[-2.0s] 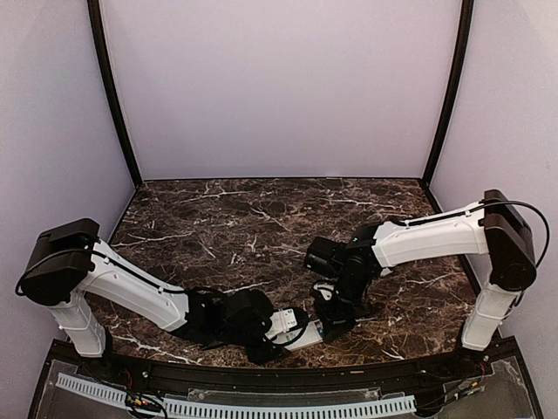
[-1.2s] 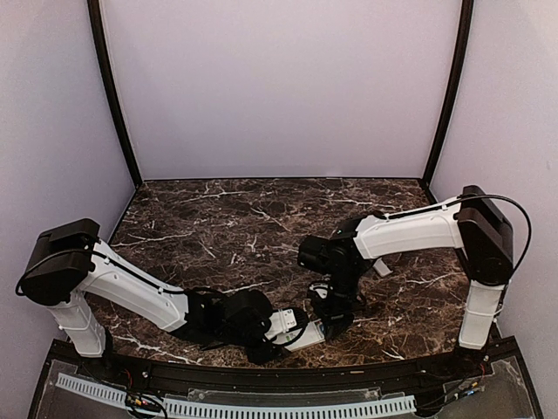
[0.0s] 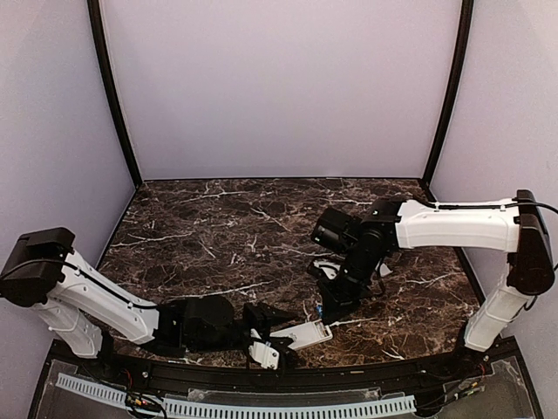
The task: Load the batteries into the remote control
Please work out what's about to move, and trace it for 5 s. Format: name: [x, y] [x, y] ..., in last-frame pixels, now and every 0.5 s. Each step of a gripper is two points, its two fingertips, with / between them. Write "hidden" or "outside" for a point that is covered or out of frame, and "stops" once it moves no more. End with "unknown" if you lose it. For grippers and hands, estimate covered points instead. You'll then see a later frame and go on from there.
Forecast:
blue battery: [319, 312] [312, 315] [311, 319] [309, 316] [307, 312] [308, 309] hidden hidden hidden hidden hidden
robot's left gripper: [296, 313]/[292, 337] [310, 304]/[303, 328] [310, 307]/[306, 322] [308, 310]/[308, 312] [304, 302]/[305, 305] [314, 298]/[315, 301] [317, 300]/[318, 303] [316, 301]/[317, 305] [314, 298]/[315, 301] [306, 288]/[312, 324] [279, 323]/[285, 360]
robot's right gripper: [325, 323]/[327, 322] [318, 326]/[319, 326] [314, 327]/[315, 326] [311, 325]/[312, 324] [314, 308]/[329, 307] [310, 305]/[325, 305] [314, 300]/[319, 300] [315, 305]/[318, 305] [313, 307]/[317, 307] [320, 315]/[323, 314] [323, 325]/[326, 325]

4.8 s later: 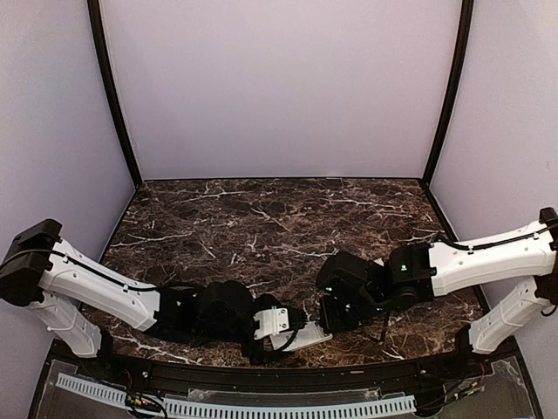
robot's left gripper: [289, 312]/[293, 352] [272, 325]/[281, 358] [280, 331]/[288, 355] [282, 333]/[288, 353] stops
robot's right gripper: [321, 322]/[324, 321] [323, 330]/[325, 329] [322, 334]/[325, 334] [320, 337]/[323, 337] [320, 338]/[323, 338] [317, 339]/[322, 339] [320, 339]/[322, 339] [321, 338]/[324, 338] [326, 339]/[328, 338] [327, 337]/[329, 337] [325, 333]/[327, 333]

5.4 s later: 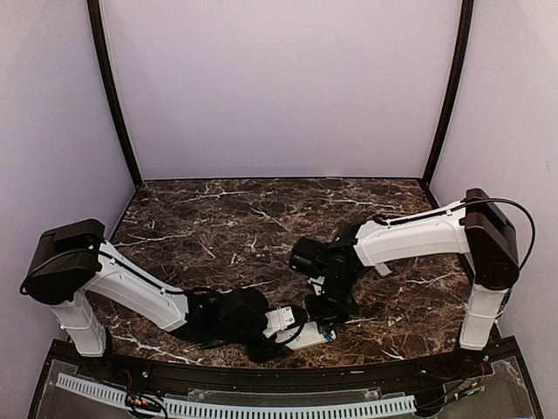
robot's right gripper: [321, 330]/[327, 329] [324, 327]/[333, 325] [329, 328]/[336, 326] [328, 339]/[332, 339] [327, 339]/[327, 339] [327, 337]/[332, 336] [325, 337]/[327, 337] [327, 339]/[329, 339] [326, 336]/[328, 336] stops

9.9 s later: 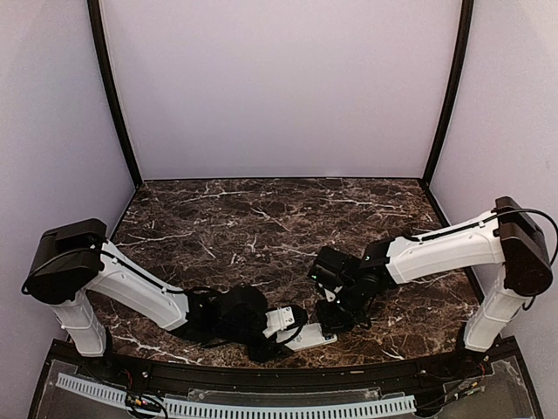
blue battery: [326, 333] [326, 333] [326, 333] [326, 333] [326, 333] [334, 331] [356, 327] [363, 336] hidden hidden [332, 330]
robot's left gripper: [286, 334]/[291, 354] [298, 329]/[303, 353] [305, 327]/[309, 351] [305, 327]/[309, 350] [302, 327]/[306, 351] [294, 330]/[298, 355] [288, 332]/[293, 357] stops
robot's right gripper: [327, 335]/[328, 334] [326, 336]/[328, 336] [324, 336]/[327, 335] [323, 334]/[326, 333] [324, 331]/[325, 331] [328, 328]/[329, 327] [353, 326]/[354, 326] [362, 335]/[366, 334] [358, 342]/[365, 341] [361, 342]/[363, 342] [340, 338]/[342, 338]

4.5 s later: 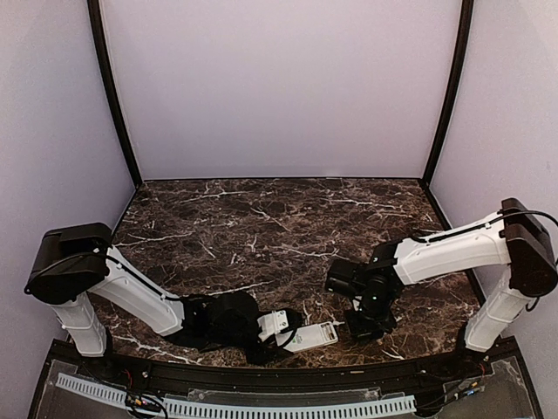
blue battery: hidden [332, 330] [328, 333] [327, 333] [325, 320] [322, 304] [320, 288] [320, 252] [317, 247] [312, 250] [308, 250]
robot's left gripper: [286, 333]/[291, 354] [287, 333]/[291, 354] [287, 334]/[291, 354] [287, 334]/[291, 354] [283, 327]/[286, 353] [300, 312]/[300, 331] [299, 283]/[302, 319] [313, 235]/[322, 251] [305, 228]/[315, 235] [313, 236]/[319, 240] [310, 236]/[312, 237]
robot's right gripper: [361, 342]/[363, 342] [339, 338]/[341, 338] [333, 343]/[335, 342] [332, 344]/[334, 343] [330, 329]/[332, 328] [321, 321]/[323, 320] [324, 302]/[326, 302] [322, 258]/[323, 257] [315, 259]/[317, 258] stops

